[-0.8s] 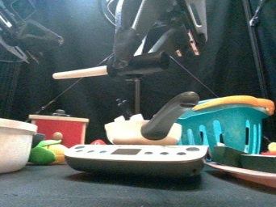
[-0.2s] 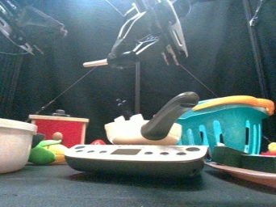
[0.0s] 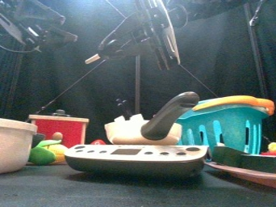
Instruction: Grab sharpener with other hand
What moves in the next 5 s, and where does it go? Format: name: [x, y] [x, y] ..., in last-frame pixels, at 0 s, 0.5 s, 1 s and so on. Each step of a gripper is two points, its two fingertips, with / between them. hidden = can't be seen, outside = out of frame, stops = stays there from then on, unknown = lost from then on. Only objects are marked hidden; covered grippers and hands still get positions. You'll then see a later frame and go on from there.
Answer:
knife sharpener with black handle and white rod: [106, 53] [108, 51] [111, 47] [114, 44] stops
left gripper: [64, 19]/[77, 38] [73, 3]/[90, 15] [89, 0]/[101, 7] [102, 15]/[106, 28] [111, 22]/[113, 38] [111, 23]/[113, 35] [112, 24]/[113, 33] [114, 25]/[115, 33] [115, 24]/[116, 34] [114, 23]/[116, 37] [114, 23]/[116, 36]
right gripper: [100, 49]/[105, 57] [104, 42]/[106, 51] [106, 36]/[108, 45] [109, 32]/[110, 41] [110, 31]/[112, 40] stops

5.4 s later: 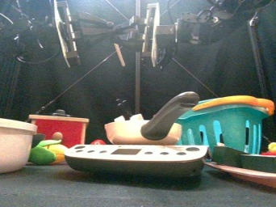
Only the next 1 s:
knife sharpener with black handle and white rod: [116, 43] [122, 47] [123, 47]
left gripper: [113, 25]/[114, 32] [110, 29]/[111, 34] [111, 30]/[112, 34]

